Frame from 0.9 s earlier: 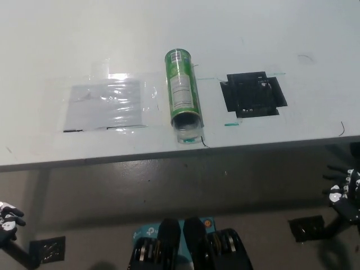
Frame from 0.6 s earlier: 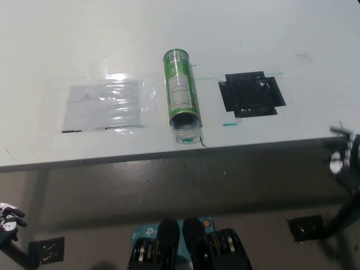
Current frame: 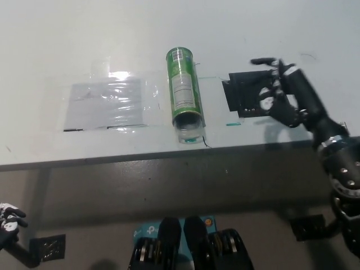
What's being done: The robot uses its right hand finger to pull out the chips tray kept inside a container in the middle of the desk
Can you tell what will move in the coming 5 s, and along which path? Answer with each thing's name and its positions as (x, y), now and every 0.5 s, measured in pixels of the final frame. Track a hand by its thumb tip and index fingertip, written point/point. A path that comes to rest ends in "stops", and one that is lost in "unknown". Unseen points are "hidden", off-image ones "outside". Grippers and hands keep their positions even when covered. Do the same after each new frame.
clear plastic chips tray: (186, 105) (185, 105) (184, 105) (184, 105) (184, 105) (183, 111) (185, 122) (187, 136) (188, 140) stops
left robot hand: (17, 240)/(26, 216) (17, 239)/(26, 214) (14, 235)/(22, 210) (12, 232)/(21, 208) (11, 227)/(20, 203) (3, 230)/(19, 200) (3, 230)/(19, 200) (2, 231)/(19, 200) (2, 231)/(19, 200) (1, 234)/(18, 202) (2, 234)/(18, 203)
right robot hand: (263, 90)/(251, 61) (228, 92)/(212, 75) (205, 113)/(188, 98) (196, 124)/(177, 119) (199, 132)/(186, 129) (195, 147)/(179, 137) (194, 168)/(181, 153) (201, 184)/(181, 171) (201, 190)/(183, 165) (206, 177)/(188, 148) (253, 177)/(239, 147)

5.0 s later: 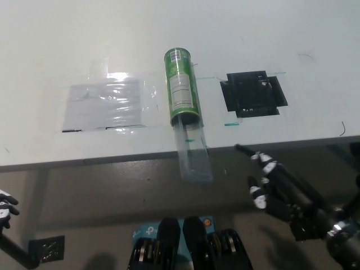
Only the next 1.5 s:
left robot hand: (1, 234)/(18, 203) (8, 234)/(19, 208) (11, 235)/(21, 210) (11, 236)/(21, 211)
right robot hand: (250, 177)/(235, 146) (306, 179)/(297, 152) (319, 187)/(320, 165) (320, 186)/(325, 166)

